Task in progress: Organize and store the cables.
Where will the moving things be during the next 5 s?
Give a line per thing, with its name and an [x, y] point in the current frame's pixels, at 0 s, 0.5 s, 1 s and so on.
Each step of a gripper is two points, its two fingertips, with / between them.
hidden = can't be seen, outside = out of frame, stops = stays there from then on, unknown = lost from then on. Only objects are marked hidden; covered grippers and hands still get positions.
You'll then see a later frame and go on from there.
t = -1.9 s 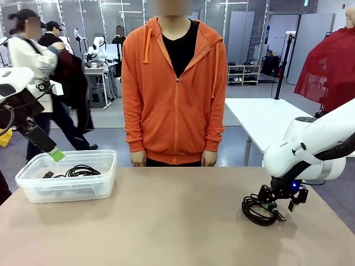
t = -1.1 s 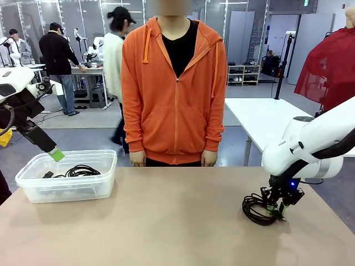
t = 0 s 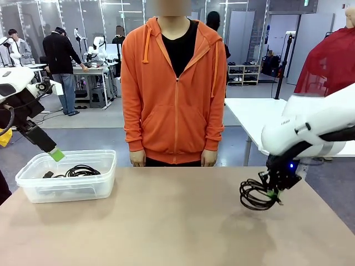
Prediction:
coiled black USB cable: [260, 195] [255, 178] [220, 183] [185, 198] [168, 205] [165, 209] [165, 212] stops
robot's right gripper: [274, 198]/[269, 198] [269, 181]/[264, 180] [231, 184]/[226, 184] [201, 197]/[196, 197] [184, 206]/[179, 206] [181, 211]/[174, 211] [189, 207]/[168, 206] [193, 203]/[169, 202] [208, 183]/[185, 183] [241, 163]/[221, 167] [280, 146]/[265, 152]

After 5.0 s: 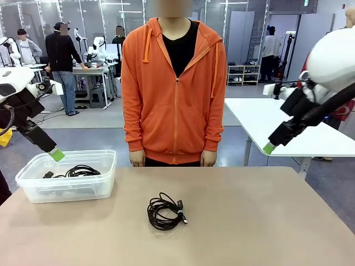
robot's left gripper: [60, 158]/[48, 147] [60, 158]/[48, 147] [60, 158]/[48, 147] [82, 164]/[70, 152] [128, 167]/[114, 155] [144, 166]/[129, 154] [159, 167]/[142, 156] [169, 169]/[152, 159] [179, 168]/[163, 157] [189, 170]/[173, 158] [191, 177]/[175, 166]
robot's right gripper: [280, 146]/[265, 152] [296, 144]/[282, 151] stops

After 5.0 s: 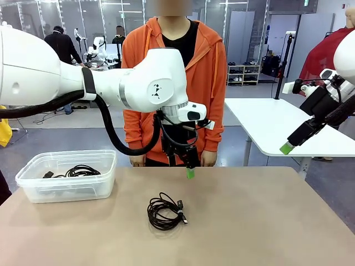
robot's left gripper: [191, 177]/[175, 166] [193, 189]/[176, 178] [196, 188]/[178, 179] [199, 188]/[177, 180] [198, 184]/[174, 179] [197, 185]/[172, 180] [198, 186]/[173, 182] [201, 196]/[175, 195] [200, 201]/[175, 201] [197, 204]/[173, 204] [197, 209]/[173, 210]

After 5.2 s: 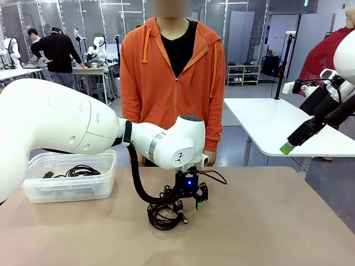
coiled black USB cable: [166, 213] [166, 213] [169, 212] [172, 207] [170, 189] [168, 175] [158, 171] [142, 165] [107, 152] [83, 149] [76, 150]
robot's left gripper: [197, 210]/[174, 212] [193, 215]/[179, 216] [188, 214]/[186, 214] [189, 214]/[185, 214] [188, 196]/[184, 196] [188, 177]/[183, 176] [187, 180]/[181, 179] [161, 167]/[157, 166] [127, 159]/[122, 158] [101, 155]/[97, 154] [92, 156]/[88, 155]

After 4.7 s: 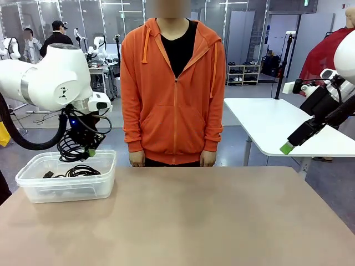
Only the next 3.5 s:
coiled black USB cable: [73, 148] [77, 152] [80, 156] [83, 161] [85, 166] stops
robot's left gripper: [93, 155]/[90, 154] [93, 156]/[89, 155] [98, 162]/[93, 161] [102, 164]/[90, 163] [108, 160]/[90, 159] stops

